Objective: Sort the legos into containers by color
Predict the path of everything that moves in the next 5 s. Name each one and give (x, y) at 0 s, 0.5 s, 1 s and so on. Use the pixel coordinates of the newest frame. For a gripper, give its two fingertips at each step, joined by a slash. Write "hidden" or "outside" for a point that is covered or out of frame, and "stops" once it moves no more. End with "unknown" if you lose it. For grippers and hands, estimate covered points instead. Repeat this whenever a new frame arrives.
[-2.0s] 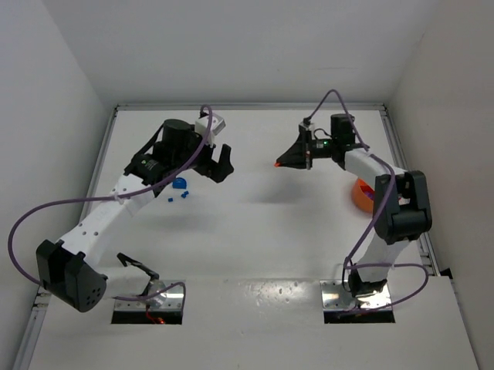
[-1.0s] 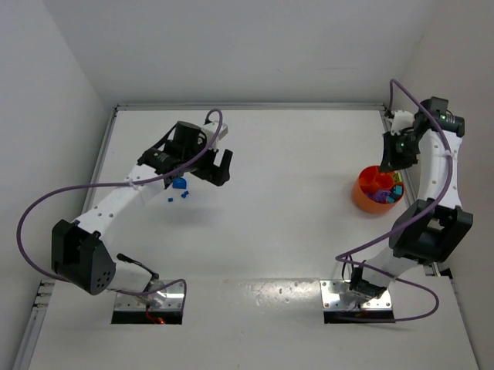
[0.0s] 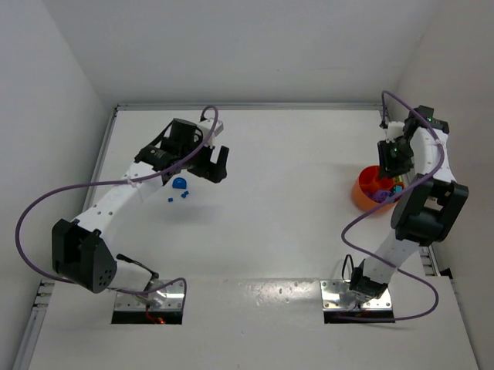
blue arch lego: (179, 183) (179, 183) (179, 183) (180, 184) (182, 186) (196, 186) (230, 179) (253, 182) (260, 184) (279, 183) (350, 177)
robot's left gripper: (203, 163)/(226, 174) (190, 160)/(213, 171) (168, 165)/(180, 169) (170, 178)/(176, 179) (177, 184)/(180, 184) (183, 185)/(183, 185) (228, 175)/(228, 175) (250, 177)/(250, 177) (257, 180)/(257, 180) (243, 172)/(258, 181) (206, 154)/(227, 163)
robot's right gripper: (381, 178)/(388, 178) (375, 165)/(385, 165) (346, 167)/(354, 166) (342, 171)/(351, 171) (341, 171)/(349, 171) (317, 171)/(322, 172) (278, 174)/(281, 177) (269, 176)/(273, 181) (261, 184)/(264, 186) (273, 189)/(273, 189) (358, 177)/(360, 176)

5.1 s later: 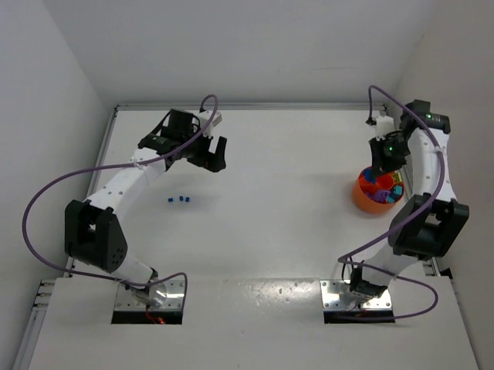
blue arch lego: (370, 175) (374, 165) (374, 163) (374, 166) (372, 168) (366, 173) (365, 179) stops
robot's left gripper: (204, 155)/(225, 166) (196, 152)/(219, 163) (177, 155)/(201, 166) (177, 150)/(203, 158) (182, 150)/(207, 156) (184, 150)/(208, 156) (182, 151)/(206, 156) (156, 148)/(179, 152) (143, 161)/(159, 165) (147, 159)/(155, 163) (149, 163)/(157, 166)
robot's right gripper: (371, 176)/(373, 176) (378, 166)/(379, 166) (377, 165)/(378, 165) (376, 167)/(378, 167) (382, 170)/(383, 171) (370, 171)/(371, 172) (365, 171)/(377, 175) (353, 143)/(364, 145) (350, 132)/(375, 130) (344, 138)/(367, 138) (342, 139)/(364, 139)

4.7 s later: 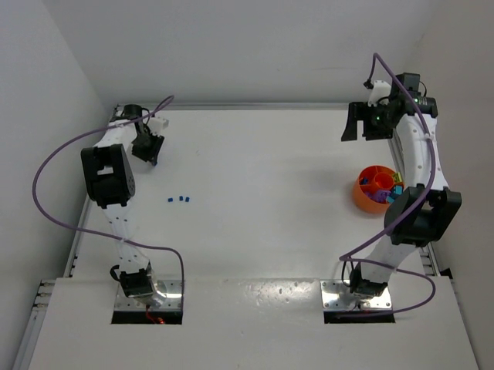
small blue lego: (154, 163) (154, 163) (176, 160) (230, 160) (270, 161) (276, 159) (290, 160) (322, 162) (355, 164) (366, 170) (368, 170)
robot's left gripper: (148, 161)/(156, 164) (151, 163)/(157, 166) (164, 169)/(166, 170) (238, 159)/(239, 160) (273, 161)/(274, 163) (276, 160)/(277, 162) (274, 162)/(276, 163) (265, 152)/(277, 166) (255, 147)/(271, 161) (246, 146)/(264, 158) (241, 149)/(260, 159)
robot's right gripper: (343, 139)/(366, 138) (341, 142)/(361, 141) (331, 150)/(346, 152) (302, 150)/(307, 159) (274, 151)/(279, 159) (274, 154)/(276, 158) (274, 159)/(275, 160) (306, 155)/(306, 156) (356, 159)/(357, 159) (365, 167)/(366, 166) (369, 166)/(370, 166)

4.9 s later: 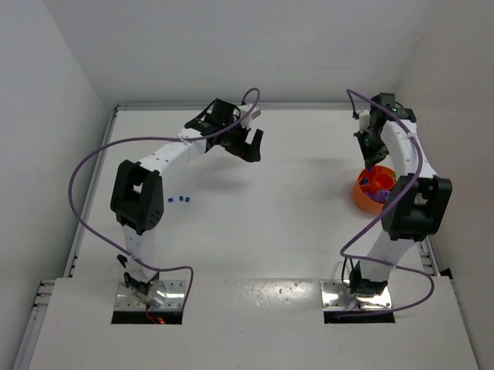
robot's left gripper: (241, 148)/(260, 158) (242, 148)/(260, 158) (216, 160)/(234, 169) (160, 181)/(167, 189) (162, 188)/(164, 197) (172, 198)/(173, 206) (171, 198)/(171, 200) (176, 187)/(176, 189) (223, 162)/(224, 163) (256, 142)/(256, 143) (279, 153)/(280, 154)
robot's right gripper: (369, 166)/(370, 166) (367, 169)/(374, 167) (356, 165)/(368, 162) (341, 162)/(353, 157) (326, 164)/(343, 156) (326, 165)/(344, 156) (327, 165)/(344, 156) (317, 167)/(331, 161) (288, 161)/(293, 165) (283, 147)/(284, 160) (284, 146)/(284, 159)

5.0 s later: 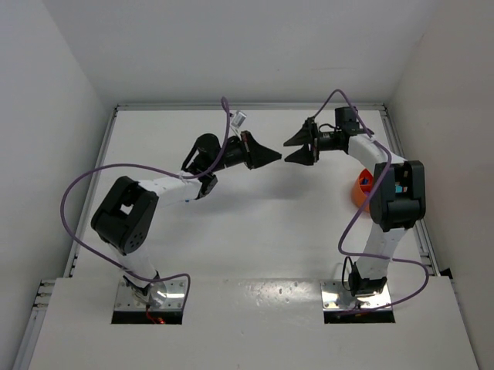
small blue lego: hidden hidden hidden hidden (286, 160) hidden hidden hidden hidden hidden (367, 179)
robot's left gripper: (280, 154)/(281, 155) (281, 155)/(282, 156) (283, 154)/(283, 155) (284, 154)/(285, 155) (274, 159)/(286, 167) (227, 135)/(245, 148) (211, 135)/(231, 150) (211, 141)/(230, 154) (207, 143)/(228, 154) (205, 145)/(227, 156) (202, 145)/(224, 155)
robot's right gripper: (284, 145)/(285, 159) (283, 151)/(283, 163) (281, 153)/(281, 162) (280, 154)/(280, 158) (282, 157)/(282, 160) (319, 151)/(319, 154) (348, 161)/(350, 162) (369, 170)/(372, 170) (375, 174)/(379, 174) (370, 168)/(374, 168) (370, 168)/(375, 167)

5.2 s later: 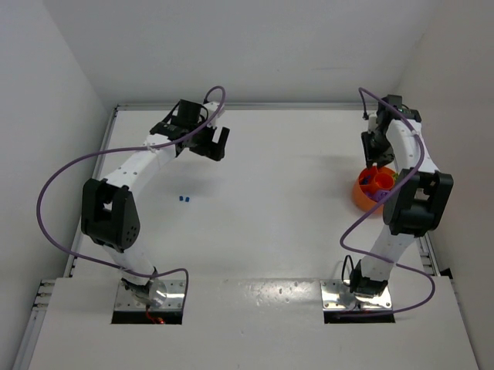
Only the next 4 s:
robot's left gripper: (201, 145)/(223, 155) (181, 158)/(199, 165) (169, 188)/(176, 189) (176, 196)/(184, 197) (179, 194)/(184, 195) (179, 197)/(183, 197) stops
robot's right gripper: (369, 168)/(377, 168) (351, 165)/(369, 163) (336, 160)/(356, 157) (332, 161)/(352, 157) stops

